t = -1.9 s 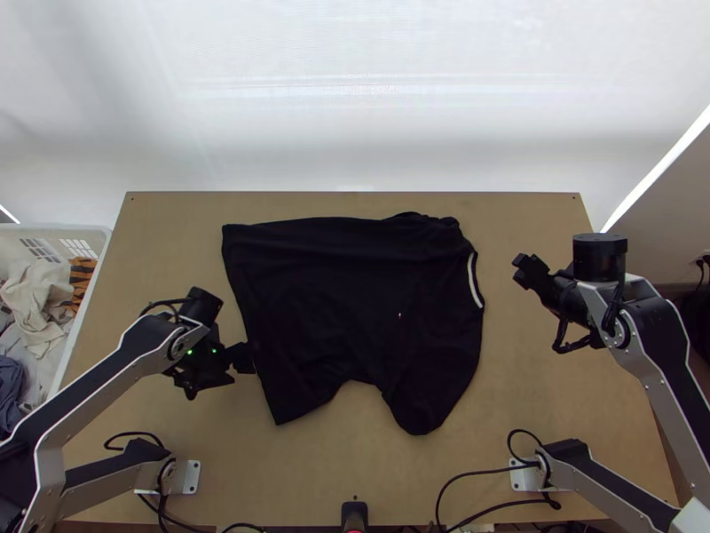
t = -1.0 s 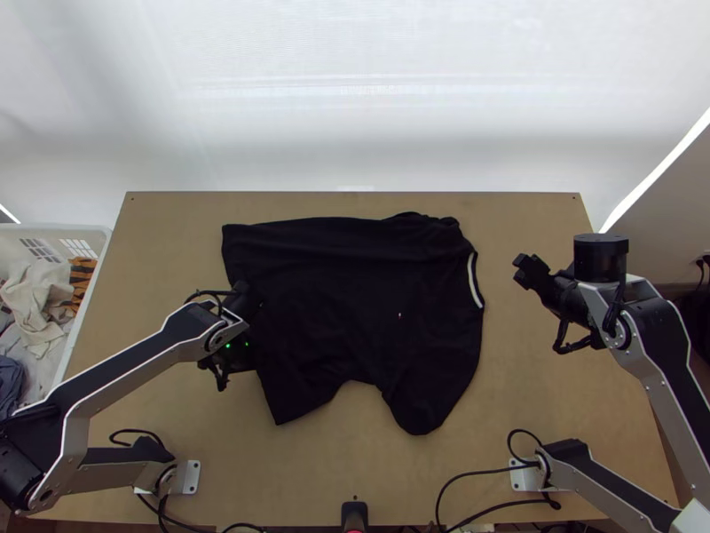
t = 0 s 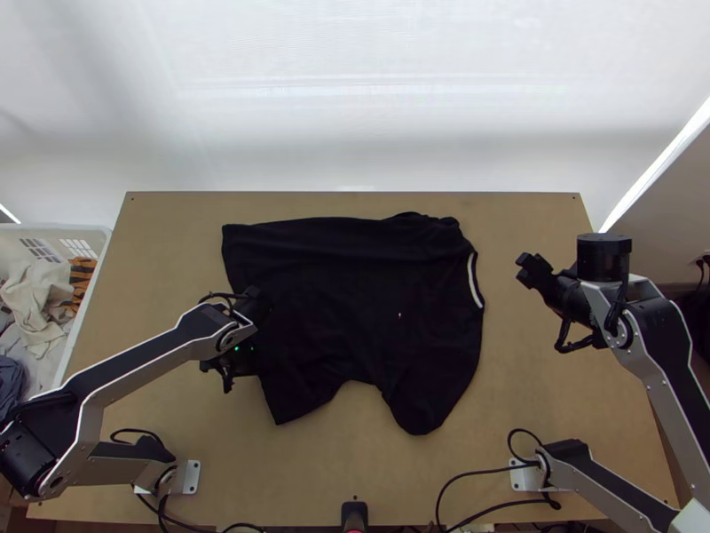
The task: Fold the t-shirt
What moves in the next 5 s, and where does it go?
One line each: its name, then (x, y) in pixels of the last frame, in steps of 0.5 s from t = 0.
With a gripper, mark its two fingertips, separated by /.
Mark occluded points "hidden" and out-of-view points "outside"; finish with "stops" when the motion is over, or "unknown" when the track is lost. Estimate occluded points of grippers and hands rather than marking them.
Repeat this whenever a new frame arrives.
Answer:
black t-shirt: (359, 310) (359, 309) (358, 309) (358, 309) (358, 308) (358, 308) (357, 305) (342, 272) (334, 220) (331, 173) (329, 132)
robot's left gripper: (261, 372)/(261, 372) (256, 364)/(256, 364) (230, 356)/(271, 344) (227, 355)/(268, 343) (227, 352)/(268, 340) (242, 346)/(249, 344) (236, 337)/(236, 337) (198, 241)/(198, 241) (117, 172)/(157, 141) (79, 131)/(117, 95) outside/(27, 8)
robot's right gripper: (530, 276)/(530, 276) (512, 309)/(512, 309) (496, 357)/(496, 357) (482, 356)/(482, 356) (474, 358)/(474, 358) (470, 360)/(470, 360) (470, 354)/(470, 354) (495, 252)/(495, 252) (532, 158)/(532, 158) (552, 107)/(552, 107) (600, 19)/(600, 19)

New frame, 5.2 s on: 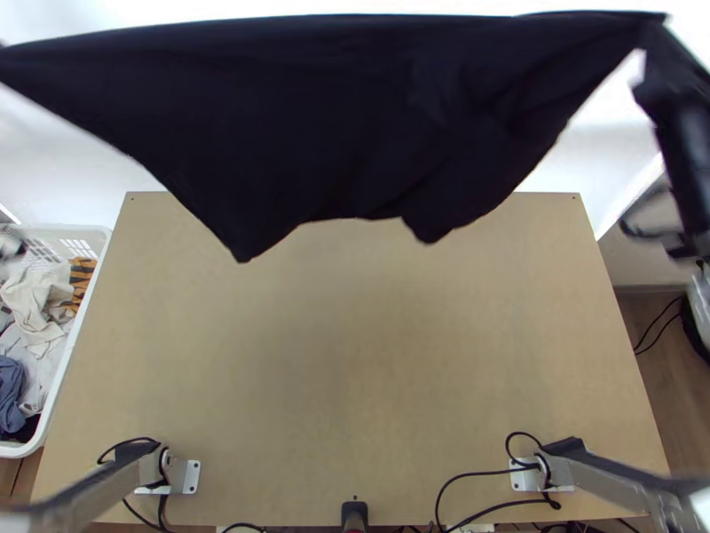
black t-shirt: (328, 116) (343, 253) (356, 321) (369, 323) (366, 328) (365, 330) (360, 308) (362, 313) (365, 321) stops
robot's left gripper: outside outside/(7, 190) (127, 284)/(167, 268) (182, 248)/(188, 245) (189, 247)/(217, 234) (208, 236)/(213, 234) (208, 208)/(213, 206) (196, 237)/(225, 223) (197, 284)/(232, 269) (213, 279)/(213, 279) (218, 294)/(218, 294)
robot's right gripper: (675, 9)/(675, 9) (680, 151)/(680, 151) (529, 225)/(529, 225) (514, 201)/(514, 201) (494, 217)/(494, 217) (482, 226)/(482, 226) (481, 214)/(481, 214) (498, 226)/(498, 226) (490, 264)/(490, 264) (487, 268)/(487, 268) (516, 294)/(516, 294)

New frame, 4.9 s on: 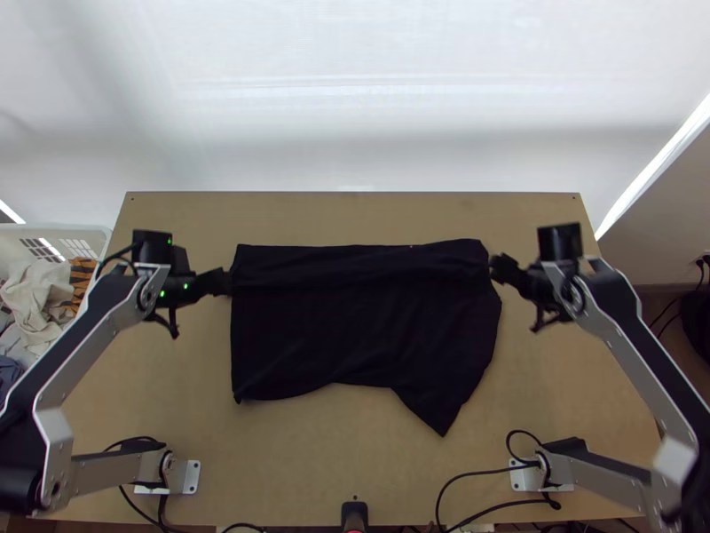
black t-shirt: (365, 322) (365, 322) (365, 322) (365, 322) (365, 322) (365, 322) (365, 322) (365, 321) (365, 318) (366, 314) (362, 305)
robot's left gripper: (220, 285)/(220, 285) (210, 320)/(210, 320) (211, 331)/(211, 331) (214, 350)/(214, 350) (225, 389)/(225, 389) (232, 401)/(232, 401) (240, 395)/(240, 395) (235, 387)/(235, 387) (225, 380)/(225, 380) (239, 357)/(239, 357) (236, 309)/(236, 309)
robot's right gripper: (509, 278)/(509, 278) (508, 352)/(508, 352) (489, 378)/(489, 378) (480, 370)/(480, 370) (479, 364)/(479, 364) (481, 364)/(481, 364) (482, 363)/(482, 363) (485, 366)/(485, 366) (493, 364)/(493, 364) (490, 332)/(490, 332) (489, 307)/(489, 307)

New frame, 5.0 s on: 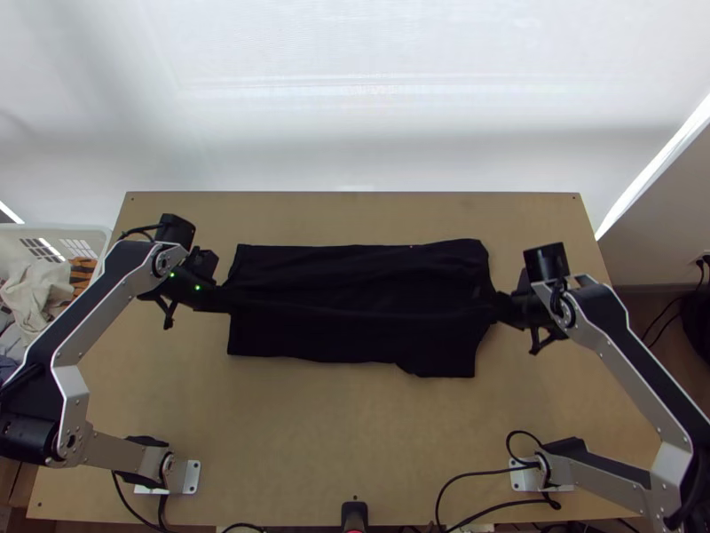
black t-shirt: (362, 305) (361, 294) (355, 286) (353, 284) (353, 284) (353, 284) (352, 284) (351, 284) (343, 284) (309, 283) (331, 281)
robot's left gripper: (236, 309)/(236, 309) (238, 289)/(238, 289) (233, 269)/(233, 269) (235, 271)/(235, 271) (234, 265)/(234, 265) (237, 272)/(237, 272) (235, 276)/(235, 276) (250, 281)/(250, 281) (232, 280)/(232, 280) (196, 270)/(196, 270) (277, 237)/(277, 237)
robot's right gripper: (489, 307)/(489, 307) (481, 269)/(481, 269) (471, 253)/(471, 253) (465, 250)/(465, 250) (465, 245)/(465, 245) (466, 222)/(466, 222) (464, 222)/(464, 222) (464, 217)/(464, 217) (466, 217)/(466, 217) (469, 216)/(469, 216) (501, 211)/(501, 211)

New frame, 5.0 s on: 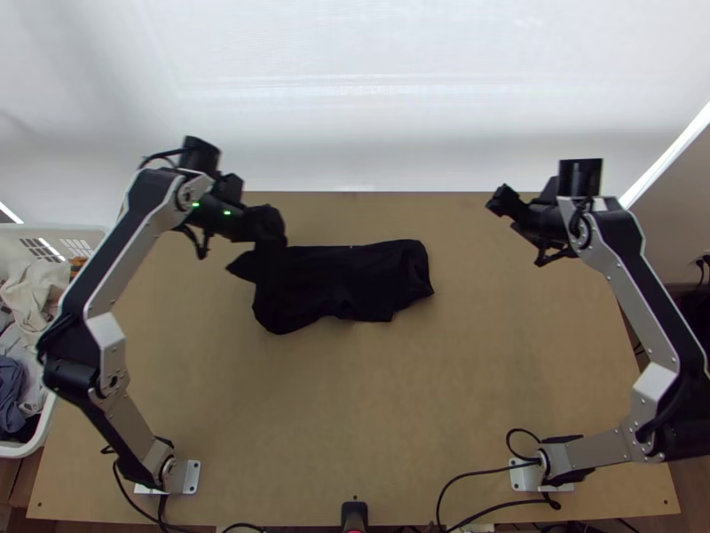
black t-shirt: (331, 281) (347, 282) (357, 282) (362, 282) (364, 282) (364, 282) (364, 282) (365, 282) (373, 280) (414, 272) (454, 263)
robot's left gripper: (277, 237)/(277, 237) (340, 253)/(340, 253) (384, 267)/(384, 267) (406, 267)/(406, 267) (401, 248)/(401, 248) (320, 172)/(320, 172) (299, 171)/(299, 171) (284, 165)/(284, 165) stops
robot's right gripper: (501, 211)/(501, 211) (540, 224)/(540, 224) (539, 255)/(539, 255) (525, 274)/(525, 274) (509, 278)/(509, 278) (452, 282)/(452, 282) (413, 273)/(413, 273) (412, 277)/(412, 277) (415, 275)/(415, 275) (450, 267)/(450, 267) (505, 254)/(505, 254)

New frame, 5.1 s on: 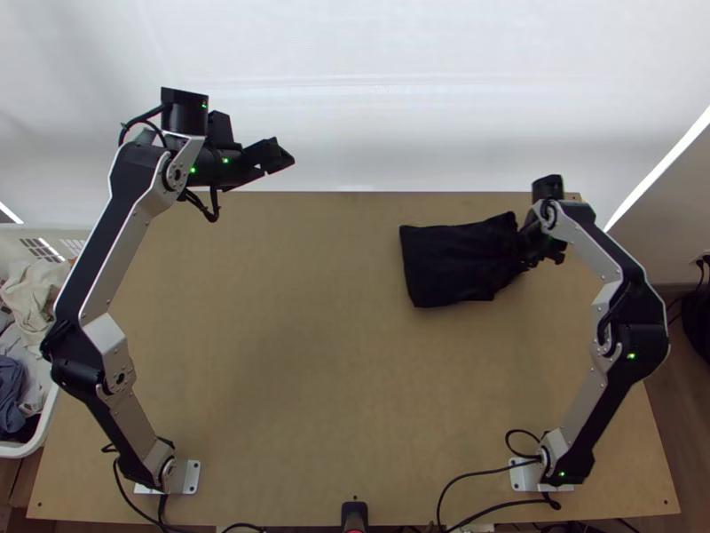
black t-shirt: (463, 261) (501, 252) (516, 248) stops
robot's left gripper: (280, 164)/(280, 164) (275, 160)/(275, 160) (273, 158)/(273, 158) (271, 159)/(271, 159) (269, 156)/(269, 156) (266, 154)/(266, 154) (256, 154)/(256, 154) (246, 152)/(246, 152) (154, 129)/(154, 129) (33, 187)/(33, 187) (30, 257)/(30, 257)
robot's right gripper: (513, 253)/(513, 253) (550, 246)/(550, 246) (566, 244)/(566, 244) (598, 213)/(598, 213) (554, 236)/(554, 236) (527, 253)/(527, 253) (549, 255)/(549, 255) (579, 244)/(579, 244) (600, 159)/(600, 159) (640, 174)/(640, 174) (654, 248)/(654, 248)

